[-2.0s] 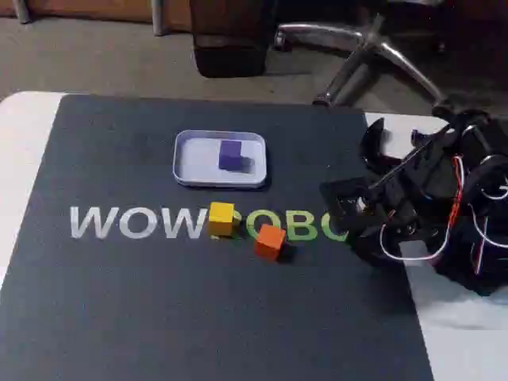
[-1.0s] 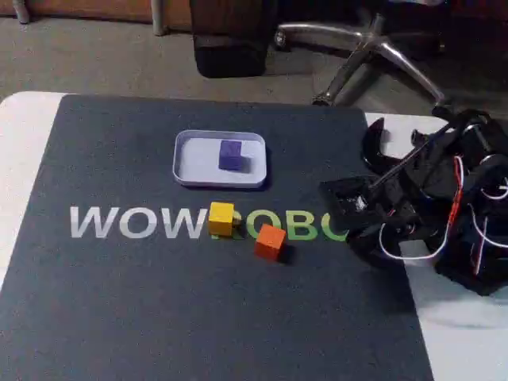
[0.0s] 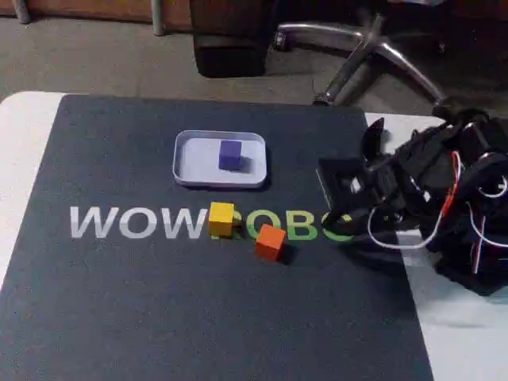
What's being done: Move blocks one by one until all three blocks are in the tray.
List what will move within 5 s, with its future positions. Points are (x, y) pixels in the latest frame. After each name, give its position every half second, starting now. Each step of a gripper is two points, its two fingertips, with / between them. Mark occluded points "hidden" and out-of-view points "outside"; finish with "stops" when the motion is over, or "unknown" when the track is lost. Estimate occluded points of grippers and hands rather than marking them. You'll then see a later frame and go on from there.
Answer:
orange cube: (270, 242) (270, 242) (270, 242) (270, 242) (269, 243) (266, 237) (248, 207) (239, 183) (236, 163) (234, 142) (230, 147)
gripper: (326, 231)/(326, 231) (348, 196)/(348, 197) (321, 214)/(322, 218) (289, 225)/(291, 242) (278, 228)/(280, 262) (271, 227)/(272, 261) (264, 225)/(263, 242) (237, 148)/(226, 161) (239, 127)/(228, 139) (237, 132)/(227, 146) (240, 139)/(228, 161)

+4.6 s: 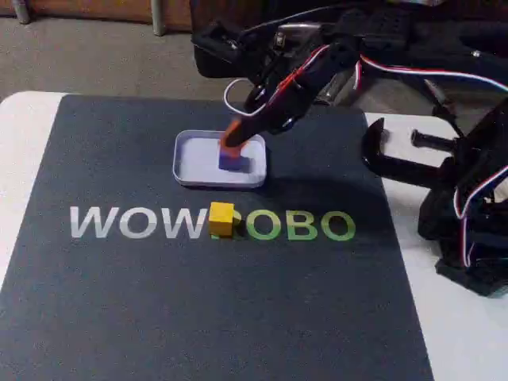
orange cube: (233, 138) (229, 149) (225, 160) stops
yellow cube: (221, 219) (221, 219) (221, 219) (221, 219) (221, 219) (221, 219) (212, 196) (189, 142) (222, 141) (217, 141) (204, 133)
purple cube: (230, 155) hidden hidden hidden hidden (229, 141) stops
gripper: (237, 132)/(226, 147) (243, 150)/(235, 174) (248, 182)/(251, 210) (246, 197)/(250, 255) (224, 205)/(209, 257) (218, 202)/(208, 230) (206, 191)/(197, 205) (201, 129)/(186, 135) (223, 133)/(210, 142) (218, 133)/(202, 143) (208, 126)/(189, 134)

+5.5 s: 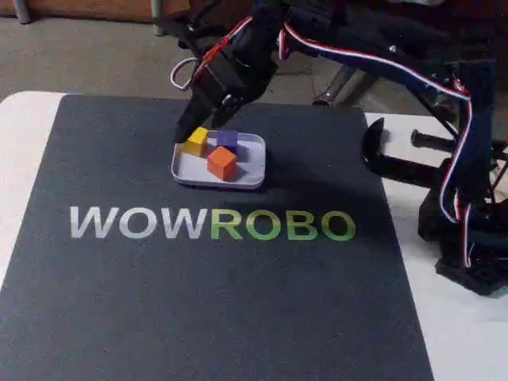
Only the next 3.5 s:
gripper: (212, 128)/(179, 143) (212, 147)/(186, 168) (225, 170)/(210, 199) (315, 196)/(323, 222) (325, 235)/(332, 253) (352, 245)/(353, 246) stops

